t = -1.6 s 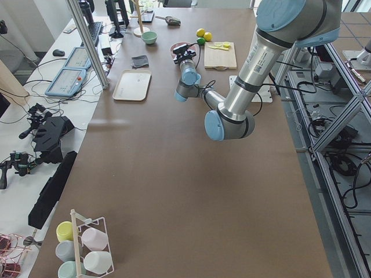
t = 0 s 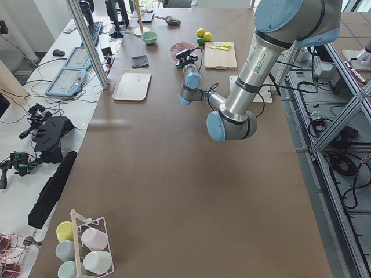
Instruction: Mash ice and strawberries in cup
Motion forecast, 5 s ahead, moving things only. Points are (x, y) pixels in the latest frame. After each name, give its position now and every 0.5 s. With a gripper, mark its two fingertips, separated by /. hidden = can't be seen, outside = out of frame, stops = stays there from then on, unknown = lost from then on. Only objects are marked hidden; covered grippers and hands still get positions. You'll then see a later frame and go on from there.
robot's left gripper: (183, 57)/(187, 55) (182, 54)/(186, 52) (179, 51)/(183, 49) (179, 54)/(183, 52) (179, 57)/(183, 55) (182, 58)/(185, 56) (178, 55)/(182, 53) (167, 52)/(171, 49) (148, 72)/(151, 68) (133, 115)/(136, 110) (131, 156)/(133, 150)
robot's right gripper: (163, 6)/outside (163, 6)/outside (163, 6)/outside (163, 6)/outside (163, 7)/outside (163, 7)/outside (162, 7)/outside (162, 6)/outside (161, 5)/outside (160, 8)/outside (160, 16)/(158, 7)

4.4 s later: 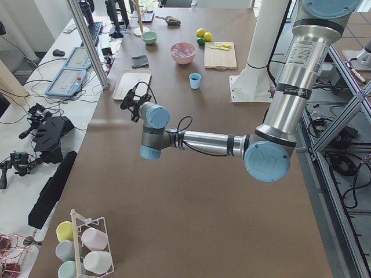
steel muddler with black tip: hidden hidden hidden (154, 192) (156, 194) (158, 198) (160, 202) (162, 206) (163, 208) (164, 211) (164, 211)
robot's left gripper: (135, 106)/(138, 101) (131, 150)/(133, 144) (132, 178)/(135, 171) (137, 187)/(139, 181) (136, 190)/(138, 185) (139, 195)/(141, 190) (143, 202)/(145, 197) (145, 206)/(147, 200) (145, 210)/(147, 204) stops
robot's right gripper: (160, 7)/outside (160, 15)/(158, 6) (161, 17)/(158, 9) (160, 17)/(158, 8) stops

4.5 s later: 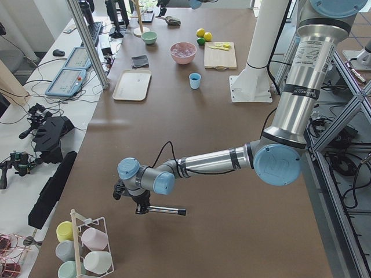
robot's left gripper: (147, 211)/(148, 206) (147, 211)/(149, 206) (138, 210)/(143, 193) (122, 192)/(128, 174) (105, 173)/(113, 155) (97, 155)/(105, 138) (90, 146)/(98, 129) (91, 144)/(98, 126) (97, 165)/(104, 147) (103, 176)/(108, 158) (108, 183)/(112, 164)
robot's right gripper: (158, 16)/(157, 6) (158, 16)/(156, 6) (158, 16)/(156, 7) (161, 14)/(159, 5) outside outside stops

